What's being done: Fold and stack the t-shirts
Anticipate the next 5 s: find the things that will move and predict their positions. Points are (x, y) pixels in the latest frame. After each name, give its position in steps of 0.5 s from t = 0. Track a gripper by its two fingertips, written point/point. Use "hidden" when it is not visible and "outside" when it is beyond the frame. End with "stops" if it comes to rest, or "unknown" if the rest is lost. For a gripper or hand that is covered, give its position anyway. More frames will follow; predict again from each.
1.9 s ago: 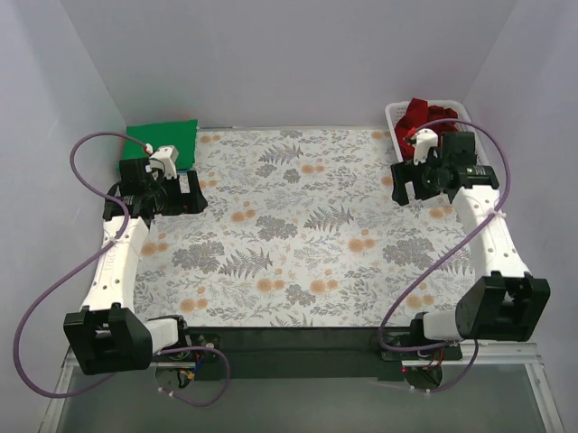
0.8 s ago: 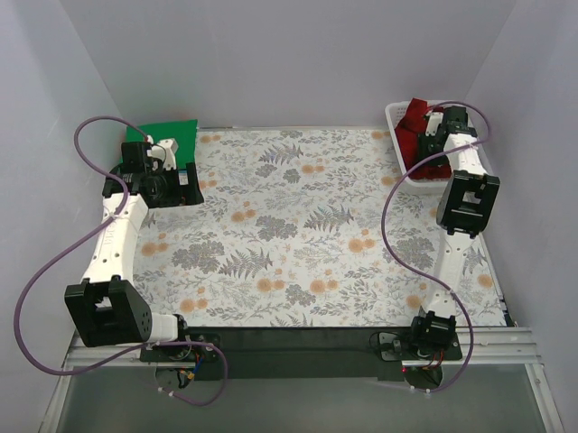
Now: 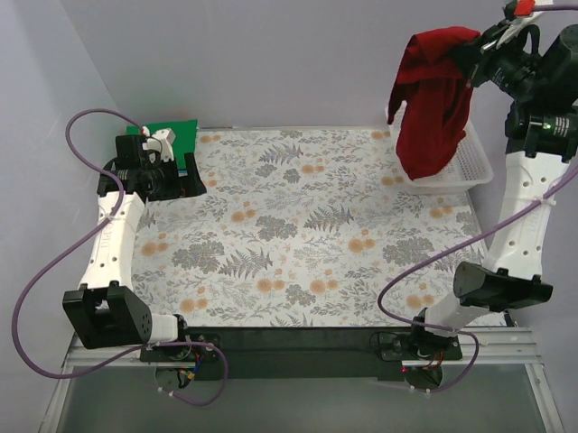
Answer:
red t-shirt: (433, 99) (378, 95) (310, 155) (282, 207) (270, 230) (273, 228) (286, 211) (269, 225) (273, 234) (275, 240) (273, 235)
robot's left gripper: (186, 200)/(206, 177) (186, 190)/(204, 165) (186, 190)/(204, 165) (207, 223)/(226, 208) (215, 244)/(231, 237) (217, 244)/(217, 244) (193, 206)/(193, 206) (187, 237)/(203, 235) (248, 207)/(269, 203) (282, 231)/(302, 232) (266, 205)/(266, 205)
robot's right gripper: (452, 42)/(452, 42) outside (298, 147)/(311, 115) (321, 236)/(331, 223) (321, 256)/(332, 246) (332, 246)/(332, 246) (369, 187)/(369, 187) (371, 230)/(371, 230) (370, 244)/(370, 244) (370, 245)/(370, 245) (376, 239)/(376, 239)

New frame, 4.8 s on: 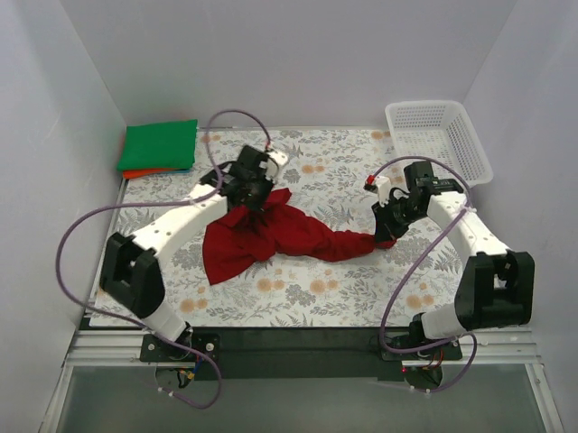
red t-shirt: (273, 235) (275, 233) (276, 230) (278, 227) (277, 226) (276, 226) (281, 229) (287, 228) (294, 234) (297, 240) (296, 242)
robot's left gripper: (266, 205)/(266, 205) (144, 164)/(144, 164) (156, 169)/(158, 168) (203, 215)/(213, 210) (239, 263)/(252, 259) (247, 251)/(247, 251) (209, 192)/(209, 192) (216, 195)/(216, 195) (283, 248)/(283, 248) (305, 238)/(305, 238) (295, 230)/(295, 230)
robot's right gripper: (376, 239)/(376, 239) (389, 204)/(389, 204) (364, 174)/(377, 166) (367, 232)/(380, 227) (358, 244)/(372, 241) (367, 234)/(367, 234) (390, 190)/(390, 190) (384, 195)/(384, 195) (374, 168)/(374, 168) (370, 177)/(386, 171) (335, 240)/(339, 229)

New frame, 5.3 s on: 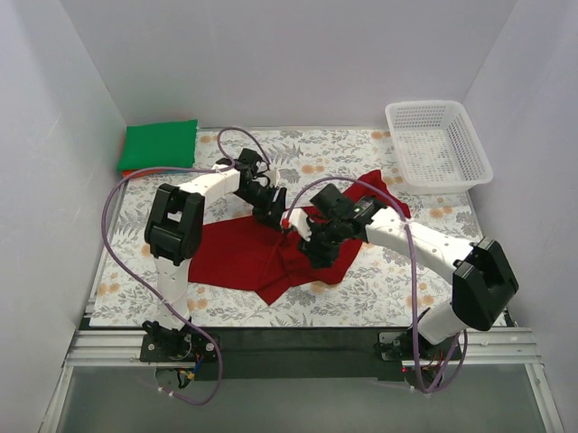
robot's left gripper: (284, 230)/(292, 224) (198, 214)/(204, 202) (193, 235)/(201, 224) (189, 241)/(198, 230) (184, 273)/(194, 268) (181, 276)/(192, 273) (193, 277)/(193, 277) (197, 272)/(197, 272) stops
robot's right gripper: (312, 267)/(314, 256) (299, 291)/(301, 278) (297, 290)/(300, 276) (295, 282)/(296, 277) (295, 269)/(295, 269) (316, 249)/(316, 249) (335, 235)/(335, 235) (342, 254)/(342, 254) (340, 257)/(349, 248) (337, 258)/(346, 249) (338, 263)/(342, 257)

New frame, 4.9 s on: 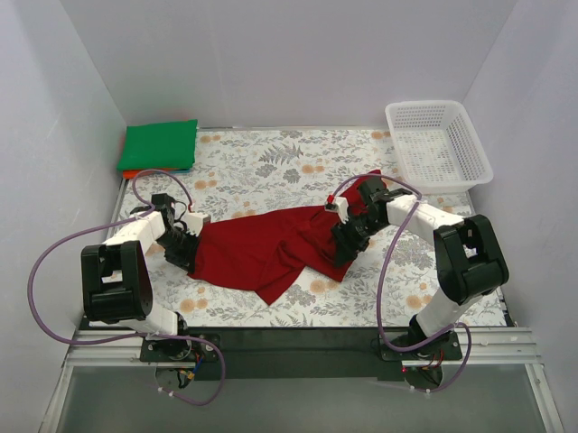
red t-shirt: (290, 241) (293, 238) (275, 226) (274, 178) (290, 113) (332, 75) (289, 161) (293, 185) (289, 203) (287, 212) (287, 212)
robot's left gripper: (199, 274)/(199, 274) (198, 250)/(198, 250) (175, 198)/(175, 198) (145, 146)/(145, 146) (165, 74)/(165, 74) outside (191, 133)/(191, 133) (203, 208)/(203, 208) (194, 288)/(196, 288) (186, 258)/(198, 257) (198, 253)/(208, 249)
robot's right gripper: (335, 264)/(342, 255) (352, 235)/(352, 235) (391, 173)/(391, 173) (436, 95)/(436, 95) (401, 46)/(401, 46) outside (387, 106)/(387, 106) (375, 193)/(375, 193) (376, 280)/(376, 278) (367, 273)/(367, 259) (352, 267)/(355, 259)

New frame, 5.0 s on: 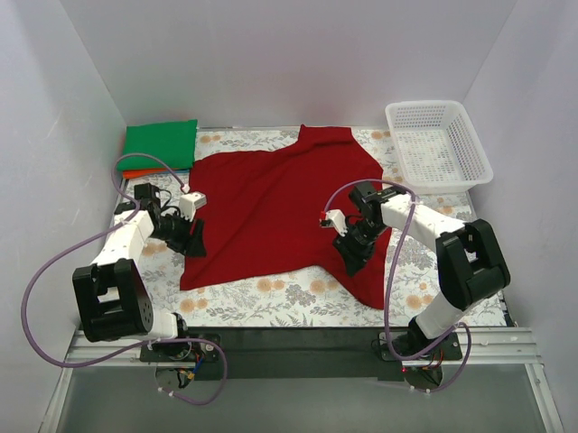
red t-shirt: (287, 212) (287, 212) (287, 212) (288, 214) (287, 219) (284, 227) (283, 233) (284, 234) (290, 244) stops
robot's left gripper: (201, 256)/(211, 252) (200, 256)/(211, 252) (200, 257)/(211, 254) (200, 259)/(211, 255) (198, 252)/(209, 247) (192, 253)/(198, 249) (183, 243)/(190, 239) (194, 260)/(202, 256) (190, 274)/(201, 270) (192, 216)/(202, 209) (199, 244)/(208, 237)
robot's right gripper: (348, 275)/(353, 267) (341, 274)/(349, 264) (333, 276)/(333, 276) (326, 303)/(326, 290) (356, 263)/(359, 257) (366, 279)/(367, 272) (358, 264)/(360, 255) (370, 264)/(373, 256) (382, 272)/(386, 261) (366, 199)/(372, 194) (374, 224)/(378, 221)

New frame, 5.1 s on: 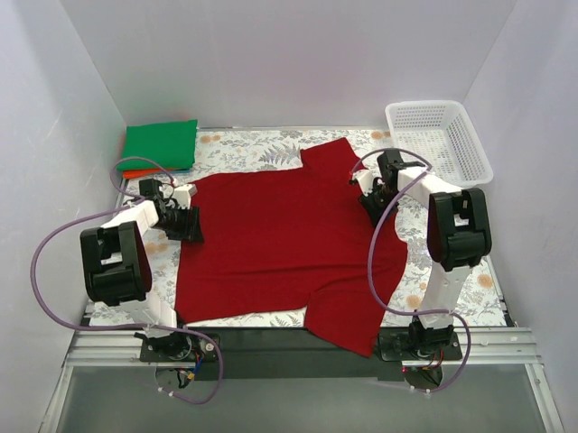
robot's left gripper: (199, 244)/(207, 238) (193, 244)/(204, 237) (193, 203)/(204, 194) (195, 198)/(205, 187) (194, 201)/(205, 190) (192, 199)/(203, 188) (191, 201)/(203, 191) (191, 195)/(203, 185) (195, 190)/(201, 185) (205, 192)/(205, 192) (202, 196)/(211, 195)
robot's right gripper: (375, 226)/(378, 223) (373, 225)/(383, 216) (357, 165)/(369, 159) (352, 158)/(368, 152) (346, 160)/(362, 154) (340, 162)/(354, 156) (345, 163)/(357, 158) (343, 162)/(343, 162) stops

